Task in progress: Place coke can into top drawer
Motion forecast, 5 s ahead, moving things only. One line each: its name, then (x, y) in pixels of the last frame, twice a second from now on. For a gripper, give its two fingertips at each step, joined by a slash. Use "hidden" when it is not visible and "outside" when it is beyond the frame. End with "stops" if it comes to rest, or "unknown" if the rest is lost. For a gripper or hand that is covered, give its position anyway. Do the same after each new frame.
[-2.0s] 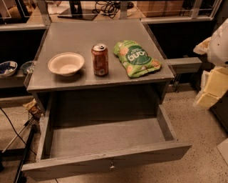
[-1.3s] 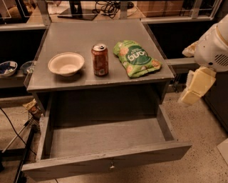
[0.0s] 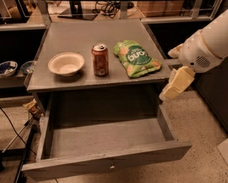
robot gripper: (162, 98)/(169, 53) (154, 95)/(163, 53) (147, 92)/(157, 52) (140, 88)/(150, 50) (131, 83)/(142, 46) (130, 82)/(141, 46) (124, 79)/(135, 45) (119, 78)/(130, 45) (117, 78)/(128, 46) (111, 75)/(122, 44) (109, 74)/(120, 43)

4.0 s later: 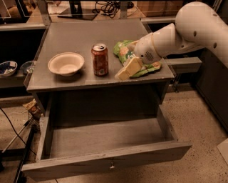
robot gripper: (117, 78)/(128, 46) (111, 75)/(122, 44) (109, 74)/(120, 43) (103, 72)/(112, 42) (100, 70)/(110, 41) (97, 71)/(107, 42) (96, 71)/(106, 43) (95, 72)/(105, 45) (95, 72)/(104, 47) (94, 66)/(100, 51) (93, 65)/(98, 52)

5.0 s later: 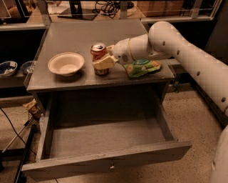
red coke can: (100, 59) (99, 61) (99, 58) (98, 56) (99, 57) (102, 60) (106, 67) (107, 81) (106, 87) (104, 92) (102, 97)
robot gripper: (93, 65)/(98, 52) (93, 66)/(98, 54) (92, 64)/(97, 50) (91, 62)/(97, 48) (92, 64)/(98, 49) (94, 67)/(100, 52) (97, 75)/(104, 59) (97, 88)/(105, 72) (96, 94)/(104, 78) (95, 99)/(103, 83) (92, 104)/(100, 88)

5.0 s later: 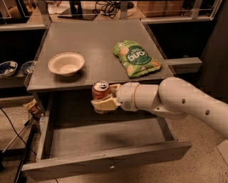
red coke can: (102, 97) (96, 101) (92, 103) (88, 107) (85, 111) (83, 113) (82, 114) (80, 117) (78, 119) (78, 122) (83, 124)
robot gripper: (92, 104)/(100, 88) (88, 107)/(95, 92) (83, 109)/(91, 95) (79, 113)/(88, 99) (77, 117)/(85, 103) (75, 120)/(82, 105) (74, 120)/(81, 105) (72, 123)/(79, 108) (70, 125)/(77, 111) (71, 128)/(77, 114) (76, 130)/(82, 116)

